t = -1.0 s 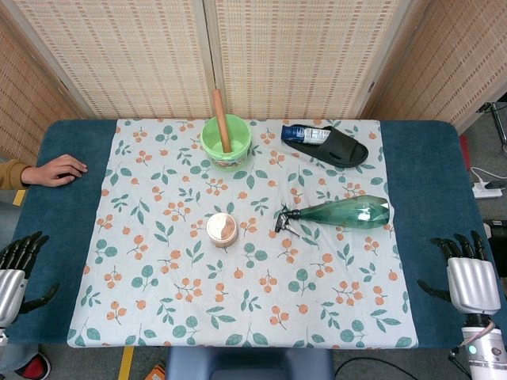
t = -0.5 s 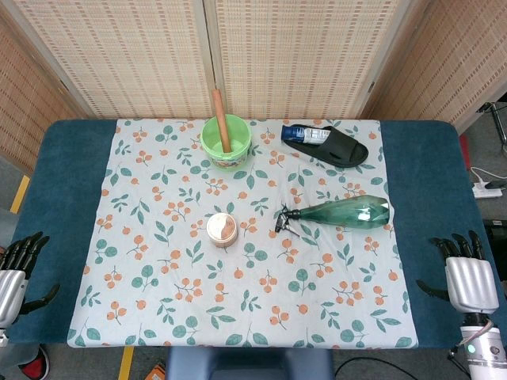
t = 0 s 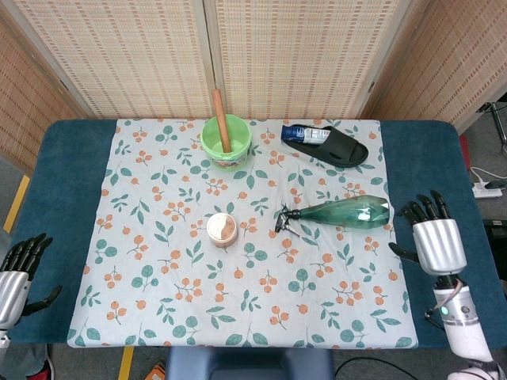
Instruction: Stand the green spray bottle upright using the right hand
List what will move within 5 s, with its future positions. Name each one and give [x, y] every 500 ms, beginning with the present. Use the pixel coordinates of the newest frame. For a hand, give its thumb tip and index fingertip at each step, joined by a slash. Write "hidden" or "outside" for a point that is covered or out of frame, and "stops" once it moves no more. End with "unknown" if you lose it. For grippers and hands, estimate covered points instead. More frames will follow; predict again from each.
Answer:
green spray bottle: [341, 213] [341, 213] [341, 213] [341, 213] [341, 212] [339, 212] [325, 205] [308, 200] [312, 213] [309, 221] [309, 224]
left robot hand: [61, 287]/[52, 238] [62, 287]/[54, 238] [61, 288]/[54, 239] [63, 289]/[56, 240] [67, 292]/[63, 244] stops
right robot hand: [390, 244]/[398, 211] [351, 216]/[350, 180] [328, 221]/[322, 189] [317, 222]/[310, 191] [312, 221]/[306, 191] [309, 218]/[305, 191] [297, 211]/[298, 185] [293, 202]/[304, 177] [308, 211]/[320, 182] [304, 218]/[313, 192] [302, 221]/[311, 196]

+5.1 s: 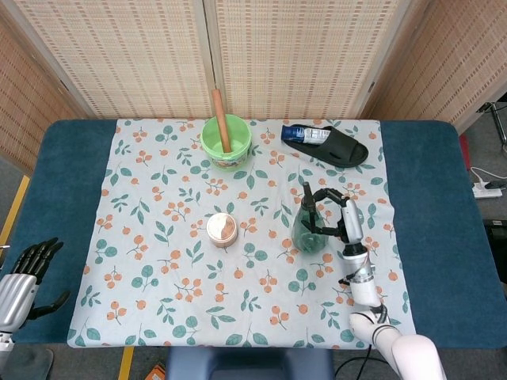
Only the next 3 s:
green spray bottle: [309, 224] [311, 227] [313, 229] [318, 229] stops
right robot hand: [302, 222]/[311, 197] [304, 226]/[314, 201] [307, 230]/[317, 202] [307, 233]/[314, 205] [314, 236]/[319, 195] [328, 247]/[335, 192] [387, 246]/[392, 193]

